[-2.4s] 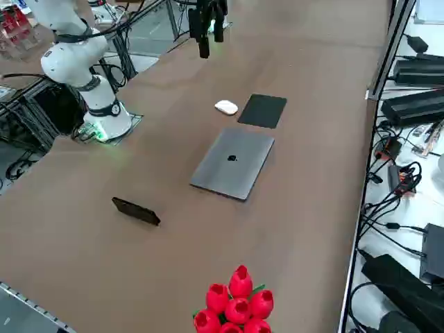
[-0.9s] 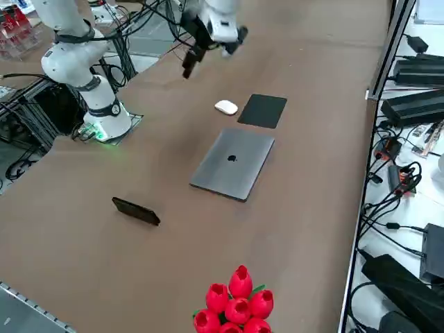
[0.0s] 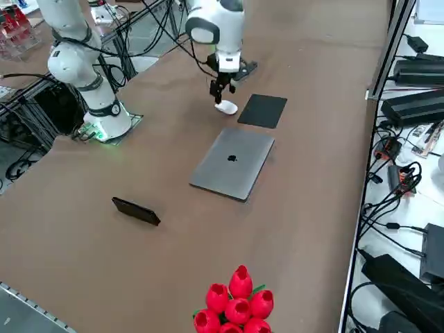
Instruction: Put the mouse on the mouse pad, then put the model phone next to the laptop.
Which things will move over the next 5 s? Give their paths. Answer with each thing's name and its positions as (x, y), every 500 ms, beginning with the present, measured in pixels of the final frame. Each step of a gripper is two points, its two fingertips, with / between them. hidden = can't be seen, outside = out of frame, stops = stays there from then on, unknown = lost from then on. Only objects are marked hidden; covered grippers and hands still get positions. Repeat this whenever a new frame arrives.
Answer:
white computer mouse: (226, 107) (226, 107) (226, 107) (226, 107) (226, 107) (227, 106) (229, 103) (240, 91) (253, 95) (264, 104) (264, 105)
gripper: (218, 102)/(232, 92) (223, 108)/(238, 99) (222, 107)/(236, 98) (219, 109)/(234, 100) (218, 111)/(232, 102) (218, 114)/(232, 106) (222, 111)/(234, 103) (234, 95)/(244, 86) (256, 101)/(262, 91) (261, 112)/(266, 102) (263, 111)/(269, 98)

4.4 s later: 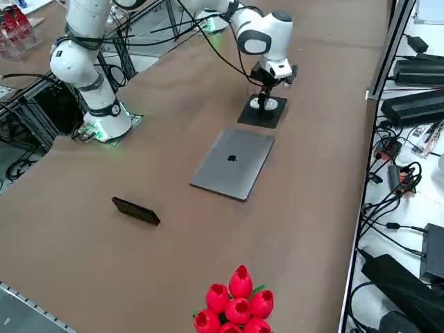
dark green model phone: (136, 211) (136, 211) (136, 211) (136, 211) (136, 211) (136, 211) (136, 211) (136, 211) (141, 207) (151, 200) (181, 194)
gripper: (261, 111)/(266, 101) (262, 111)/(268, 99) (267, 103)/(273, 90) (234, 100)/(248, 88) (177, 145)/(195, 129) (120, 182)/(142, 162) (115, 206)/(135, 186) (123, 219)/(140, 200) (131, 216)/(136, 210) (146, 205)/(149, 201) (189, 184)/(191, 180)

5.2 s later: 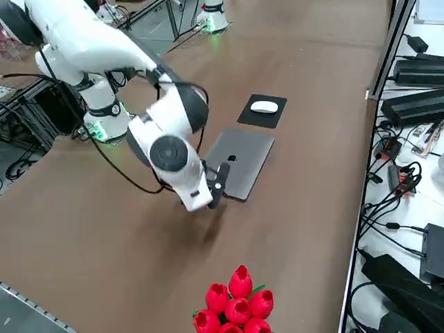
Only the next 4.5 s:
dark green model phone: (196, 191) (205, 200) (207, 203) (209, 205) stops
gripper: (198, 190)/(200, 186) (205, 195)/(206, 191) (206, 194)/(207, 190) (207, 196)/(208, 192) (208, 198)/(209, 193) (206, 205)/(211, 191) (184, 232)/(195, 204) (184, 189)/(197, 160) (226, 109)/(235, 86) (231, 67)/(241, 51)

